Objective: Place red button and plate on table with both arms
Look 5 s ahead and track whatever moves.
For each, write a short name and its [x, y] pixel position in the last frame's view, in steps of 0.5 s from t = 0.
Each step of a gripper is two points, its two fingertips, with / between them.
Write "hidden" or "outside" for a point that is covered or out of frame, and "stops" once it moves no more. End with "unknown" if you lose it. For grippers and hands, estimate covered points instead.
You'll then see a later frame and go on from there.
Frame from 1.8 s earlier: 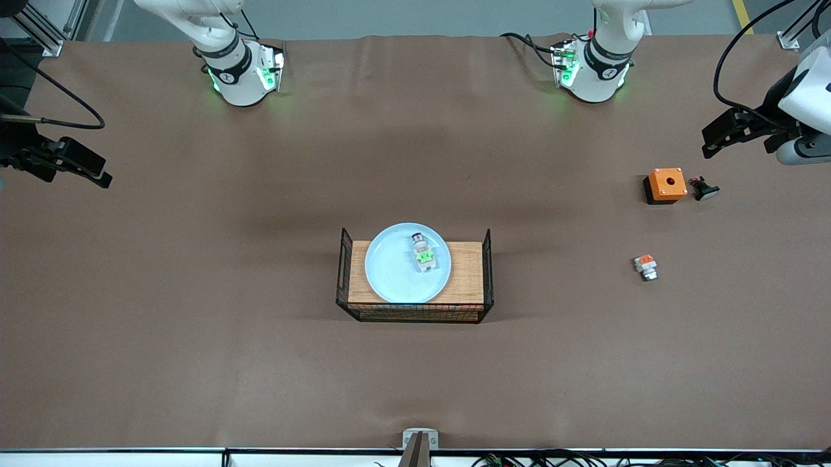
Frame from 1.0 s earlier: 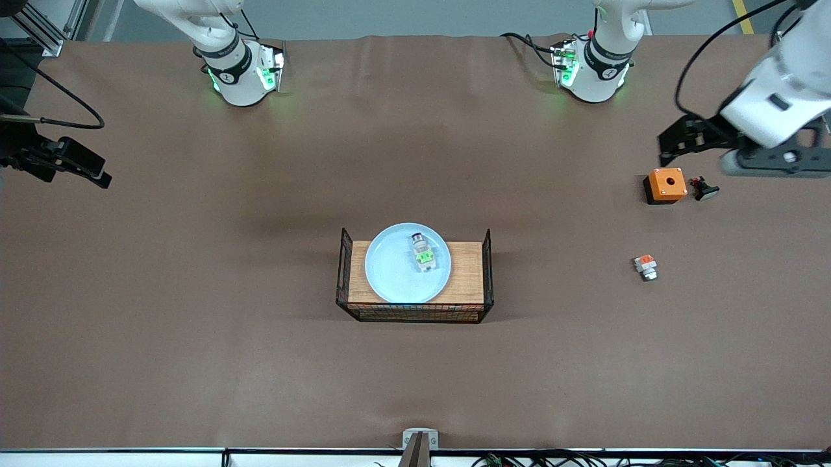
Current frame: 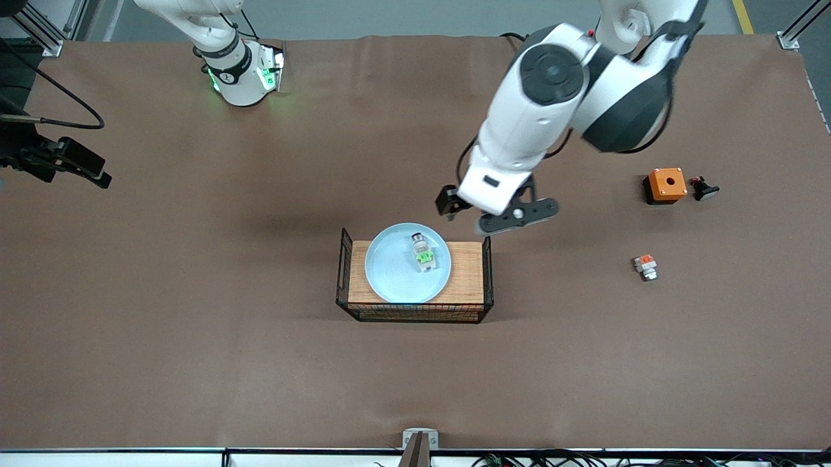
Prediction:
white push button with green label: [423, 252] hidden hidden hidden hidden [536, 241] [622, 241] [668, 241] [687, 248] [689, 255] [687, 261]
robot's left gripper: [449, 217]/[492, 206] [415, 249]/[453, 240] [408, 263]/[442, 255] [409, 263]/[426, 259] [419, 261]/[437, 257] [501, 256]/[521, 248] [623, 255]/[644, 249] [659, 254]/[678, 248] [676, 261]/[695, 256] [683, 265]/[701, 262] [676, 272]/[693, 270]
robot's right gripper: [55, 178]/[107, 183] [54, 178]/[106, 184] [54, 178]/[106, 184] [54, 178]/[106, 184] [54, 178]/[106, 184] [54, 178]/[106, 184] [54, 178]/[106, 184] [65, 178]/[117, 182] [195, 150]/[245, 157] [293, 131]/[332, 153] [365, 150]/[387, 183]

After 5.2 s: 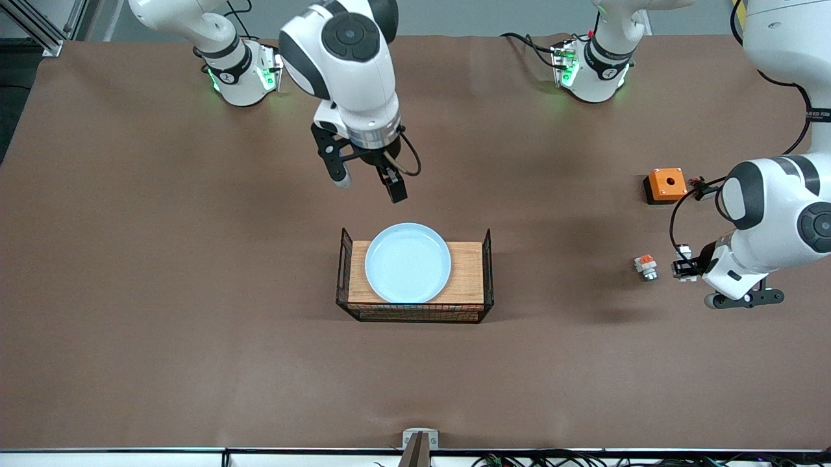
light blue plate: [408, 263] [408, 263] [408, 263] [408, 263] [408, 264] [410, 266] [412, 267] [410, 255] [398, 219] [326, 201] [255, 211]
white push button with green label: [686, 263] [680, 266] [681, 266] [688, 267] [691, 270] [690, 277] [690, 278] [684, 282] stops
robot's left gripper: [675, 274]/[692, 272] [670, 277]/[686, 275] [669, 276]/[686, 275] [679, 277]/[695, 275] [680, 281]/[697, 279] [685, 286]/[701, 285] [682, 288]/[697, 287] [675, 291]/[694, 289] [691, 287]/[729, 285] [733, 228]/[776, 219] [742, 187]/[789, 179]
robot's right gripper: [379, 164]/[396, 198] [384, 185]/[395, 221] [383, 211]/[393, 245] [387, 221]/[395, 248] [390, 225]/[397, 244] [393, 231]/[396, 237] [397, 234]/[398, 235] [397, 224]/[398, 225] [387, 184]/[388, 185] [293, 156]/[294, 157] [158, 204]/[159, 204]

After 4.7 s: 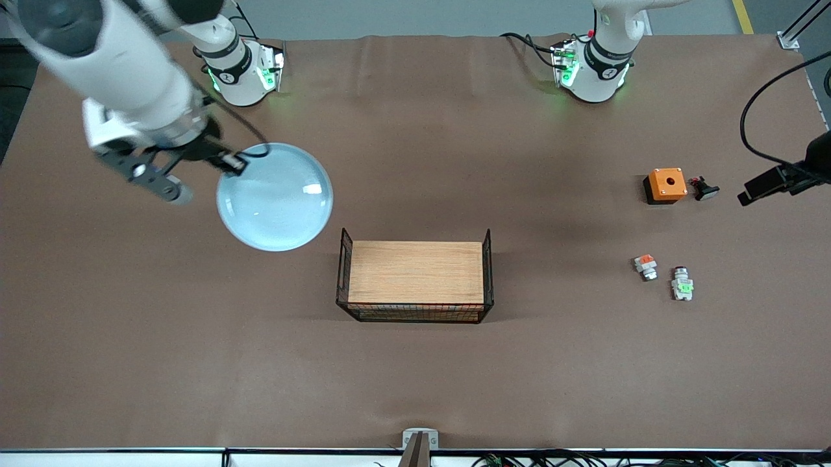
light blue plate: [274, 197] [239, 223] [204, 248] [191, 266] [205, 271] stops
robot's left gripper: [742, 201]/[786, 191] [744, 179]/[795, 172] [723, 179]/[777, 176] [708, 165]/[764, 164] [706, 162]/[761, 161] [704, 162]/[760, 161] [707, 164]/[763, 162] [706, 163]/[762, 162] stops
robot's right gripper: [229, 170]/[230, 171] [118, 236]/[120, 236] [125, 263]/[126, 263] [150, 266]/[151, 266] [165, 272]/[166, 272] [164, 274]/[173, 273] [142, 267]/[177, 266] [123, 232]/[164, 233] [84, 185]/[134, 187] [64, 160]/[118, 165] [60, 158]/[114, 163]

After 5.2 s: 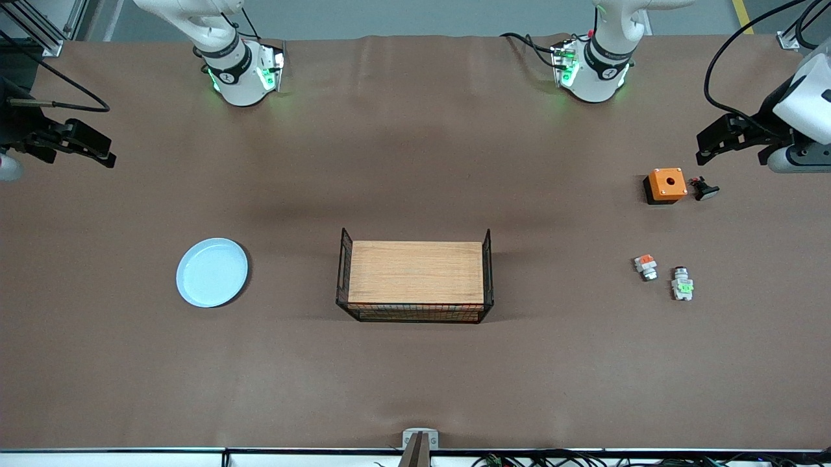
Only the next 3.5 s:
robot's right gripper: [57, 158]/[112, 162] [47, 157]/[103, 161] [36, 156]/[92, 162] stops

